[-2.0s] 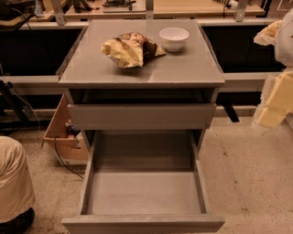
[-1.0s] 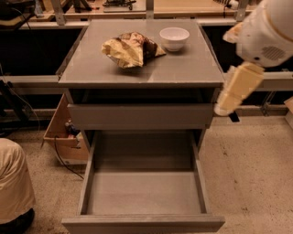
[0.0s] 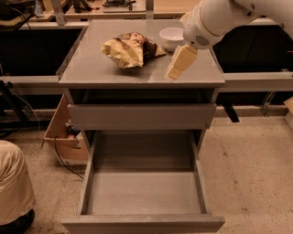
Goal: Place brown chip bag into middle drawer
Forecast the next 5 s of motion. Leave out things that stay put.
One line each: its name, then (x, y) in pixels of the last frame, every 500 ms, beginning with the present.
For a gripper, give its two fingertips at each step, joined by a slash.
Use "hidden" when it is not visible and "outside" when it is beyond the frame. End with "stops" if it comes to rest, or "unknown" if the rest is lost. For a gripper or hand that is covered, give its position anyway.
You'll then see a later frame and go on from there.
brown chip bag: (131, 50) (131, 50) (131, 50) (131, 50) (129, 49) (127, 48) (132, 49) (139, 55) (153, 66) (166, 80) (170, 97)
robot gripper: (169, 78)/(181, 21) (149, 73)/(162, 26) (133, 71)/(146, 30) (119, 69)/(132, 32) (116, 65)/(126, 38) (120, 58)/(124, 46) (130, 54)/(131, 47) (139, 59)/(140, 50) (155, 71)/(157, 61) (170, 85)/(172, 75) (173, 102)/(176, 91)

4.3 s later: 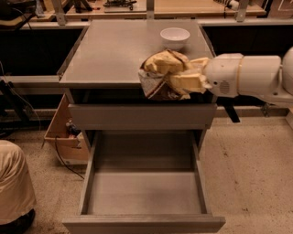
brown chip bag: (165, 75) (169, 91) (172, 108) (174, 122) (176, 135) (177, 147) (175, 160) (172, 172) (169, 175) (168, 172) (165, 170)
robot gripper: (168, 80)/(171, 70) (172, 96)/(174, 86) (176, 113)/(178, 102) (179, 128)/(181, 117) (181, 140)/(183, 130) (183, 153)/(185, 143) (180, 165)/(182, 156) (176, 177)/(177, 168) (170, 181)/(172, 174) (166, 181)/(168, 172) (162, 180)/(164, 171)

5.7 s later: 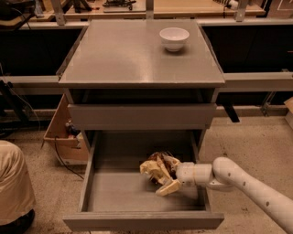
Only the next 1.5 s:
robot gripper: (157, 193)/(163, 157) (169, 193)/(175, 153) (181, 193)/(187, 149) (189, 193)/(195, 147)

